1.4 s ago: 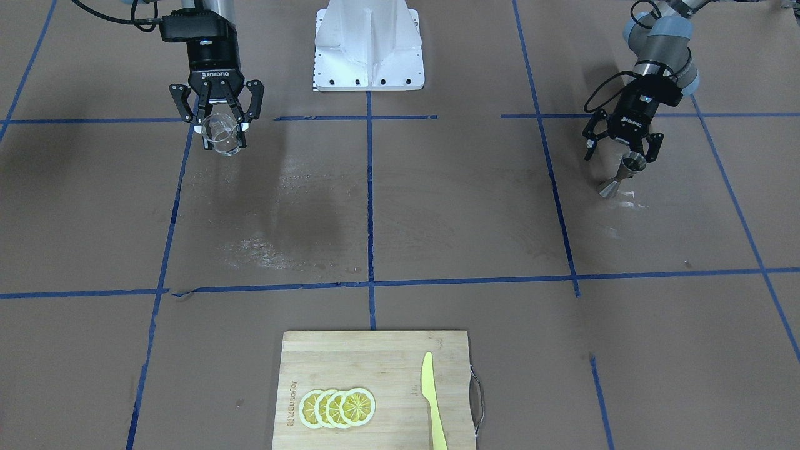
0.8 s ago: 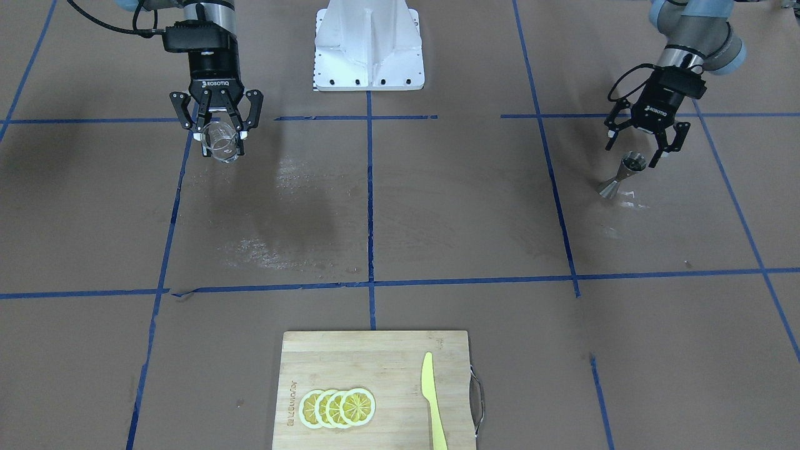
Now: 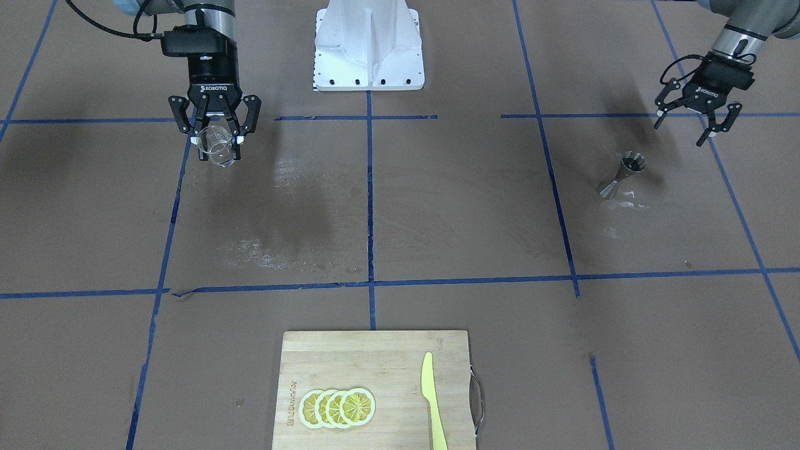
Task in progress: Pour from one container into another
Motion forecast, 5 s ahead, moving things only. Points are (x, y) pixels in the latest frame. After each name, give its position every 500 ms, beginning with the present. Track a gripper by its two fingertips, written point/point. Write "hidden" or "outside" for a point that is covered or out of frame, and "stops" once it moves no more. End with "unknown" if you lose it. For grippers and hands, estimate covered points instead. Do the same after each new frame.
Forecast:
clear glass measuring cup: (218, 144) (205, 150) (193, 156) (181, 162) (174, 169) (169, 172) (164, 174) stops
robot's left gripper: (697, 147)/(657, 131) (755, 168)/(709, 153) (795, 204)/(743, 187) outside/(768, 196) outside/(774, 192) stops
robot's right gripper: (234, 162)/(205, 163) (219, 167)/(192, 167) (199, 172)/(174, 171) (191, 178)/(167, 176) (186, 185)/(162, 182) (180, 188)/(157, 185) (175, 192)/(152, 188) (172, 194)/(149, 190) (174, 194)/(149, 190) (182, 191)/(144, 185) (195, 174)/(153, 169)

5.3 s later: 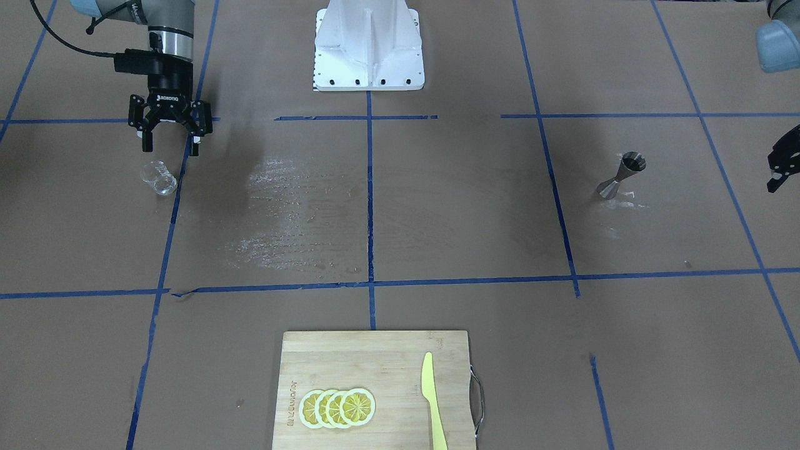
robot's left gripper: outside/(773, 190) outside/(773, 190) outside/(775, 190) outside/(775, 184) outside/(774, 161) outside outside outside outside stops
robot's right gripper: (193, 160)/(151, 155) (188, 138)/(141, 134) (138, 142)/(82, 140) (9, 147)/outside outside outside outside outside outside outside outside

